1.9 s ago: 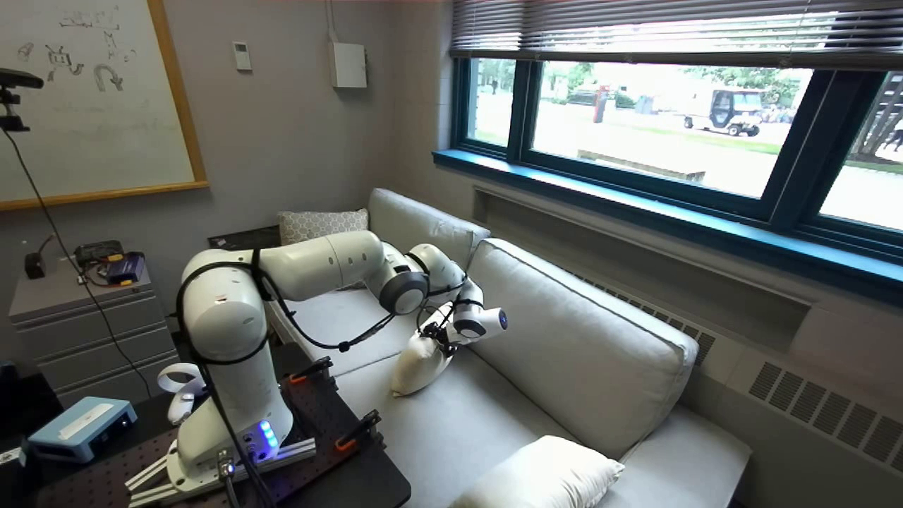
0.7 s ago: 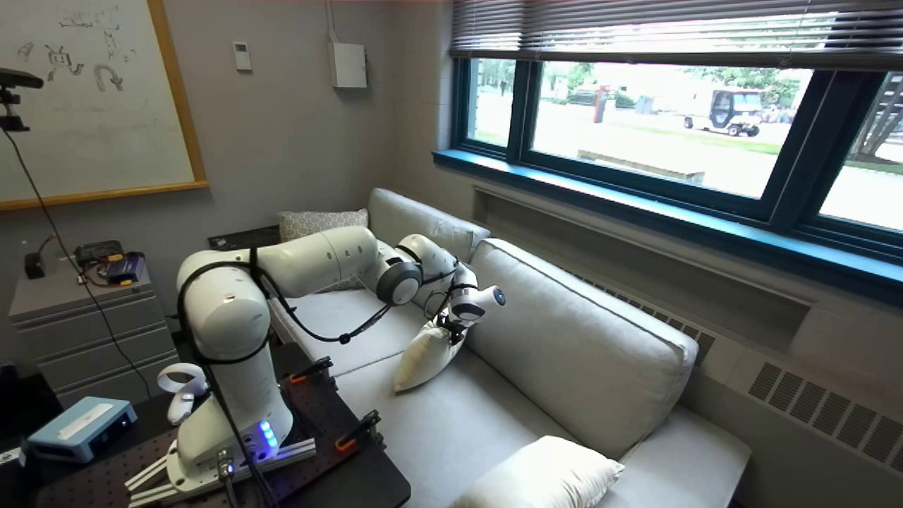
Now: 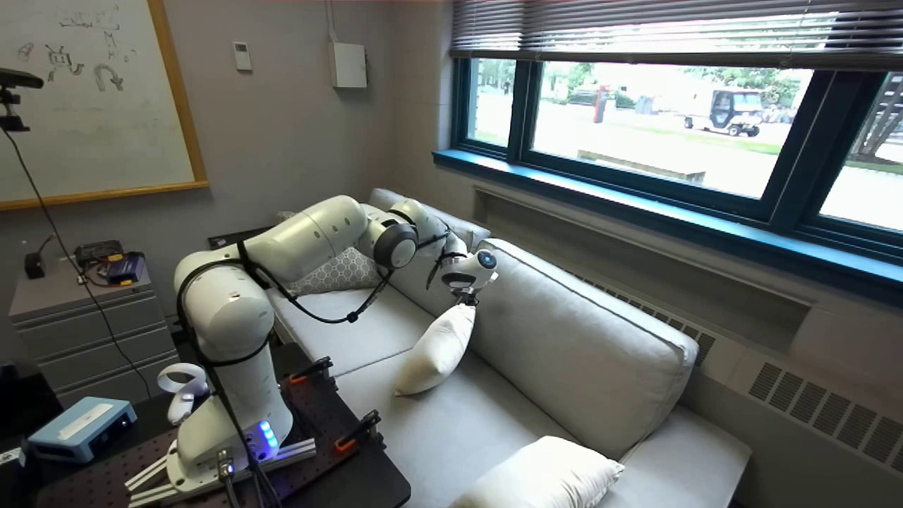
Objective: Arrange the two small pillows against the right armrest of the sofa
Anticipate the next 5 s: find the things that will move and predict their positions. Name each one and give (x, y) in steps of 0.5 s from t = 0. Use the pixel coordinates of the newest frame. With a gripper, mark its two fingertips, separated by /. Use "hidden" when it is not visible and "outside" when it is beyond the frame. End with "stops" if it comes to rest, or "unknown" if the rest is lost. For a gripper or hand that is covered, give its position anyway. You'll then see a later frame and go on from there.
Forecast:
small white pillow: (436, 350) (448, 364) (449, 365) (449, 365) (449, 365) (449, 365) (448, 365) (444, 365) (437, 362) (429, 360) (427, 358)
gripper: (457, 301)/(459, 302) (465, 304)/(469, 307) (461, 312)/(472, 320) (452, 337)/(469, 353) (451, 344)/(467, 360) (454, 353)/(471, 369) (464, 363)/(483, 378) (456, 359)/(473, 374) (443, 351)/(459, 368) (424, 343)/(436, 358) (420, 344)/(425, 350)

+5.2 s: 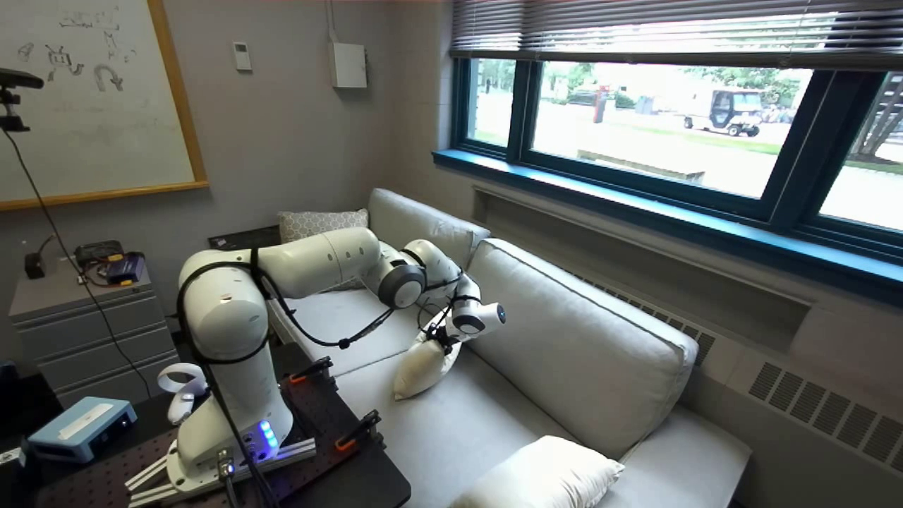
small white pillow: (427, 357) (430, 352) (443, 358) (449, 361) (449, 361) (449, 361) (448, 361) (446, 360) (440, 359) (434, 357) (432, 356)
gripper: (423, 343)/(425, 346) (435, 327)/(436, 329) (451, 301)/(452, 303) (446, 302)/(450, 308) (455, 332)/(466, 349) (465, 353)/(477, 374) (472, 368)/(490, 386) (459, 362)/(475, 381) (452, 353)/(467, 372) (431, 340)/(445, 357) (423, 344)/(433, 357)

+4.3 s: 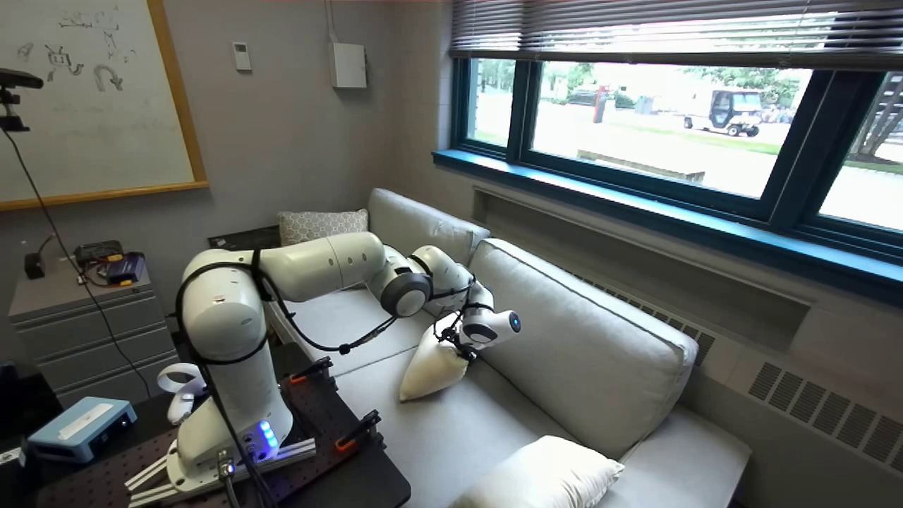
small white pillow: (435, 357) (433, 356) (431, 355) (429, 354) (431, 353) (437, 355) (446, 353) (451, 353) (473, 379) (484, 405) (493, 427)
gripper: (440, 341)/(454, 359) (423, 343)/(436, 359) (426, 345)/(431, 351) (428, 340)/(429, 342) (433, 339)/(434, 340) (447, 352)/(447, 354) (466, 338)/(467, 339) (466, 326)/(467, 328) (496, 352)/(496, 354) (494, 399)/(494, 401) (468, 440)/(468, 443)

